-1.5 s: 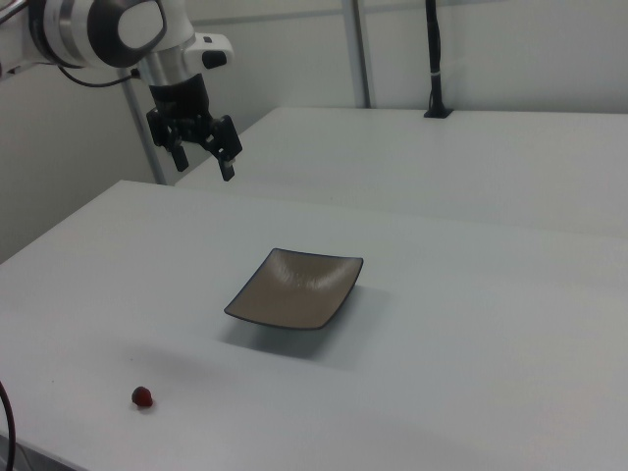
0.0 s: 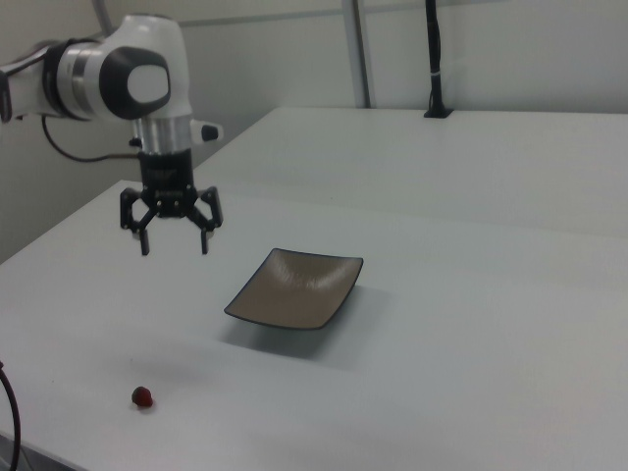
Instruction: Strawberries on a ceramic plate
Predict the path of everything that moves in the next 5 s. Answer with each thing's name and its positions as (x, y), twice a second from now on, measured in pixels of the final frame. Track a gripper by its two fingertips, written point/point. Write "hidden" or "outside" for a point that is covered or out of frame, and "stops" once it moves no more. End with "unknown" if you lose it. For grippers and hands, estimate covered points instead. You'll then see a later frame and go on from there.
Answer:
red strawberry: (142, 397) (142, 397) (142, 397) (143, 397) (143, 396) (142, 335) (142, 275) (176, 251) (226, 246) (265, 249) (280, 270)
gripper: (205, 252)/(151, 254) (173, 314)/(118, 319) (165, 363)/(111, 372) (167, 388)/(117, 400) (154, 402)/(135, 407) (153, 365)/(136, 370) (145, 283)/(127, 287) (182, 249)/(163, 249) (243, 239)/(227, 239) (274, 257)/(258, 257) (295, 278)/(280, 278)

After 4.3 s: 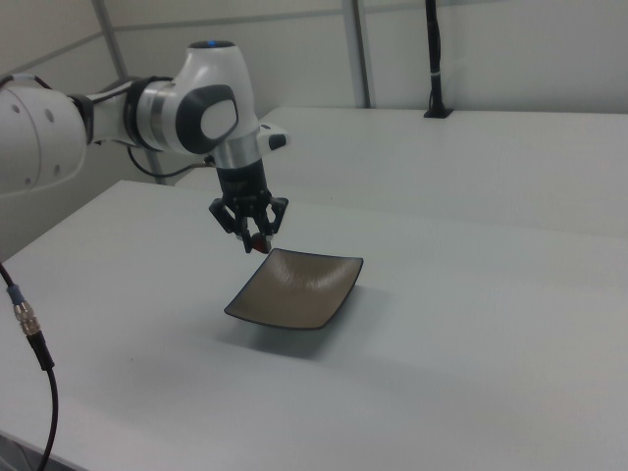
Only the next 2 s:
red strawberry: (260, 242) (275, 263) (290, 284) (295, 288) (296, 288)
gripper: (267, 251)/(251, 251) (288, 271)/(273, 270) (298, 288)/(282, 288) (309, 276)/(268, 275) (280, 225)/(238, 220)

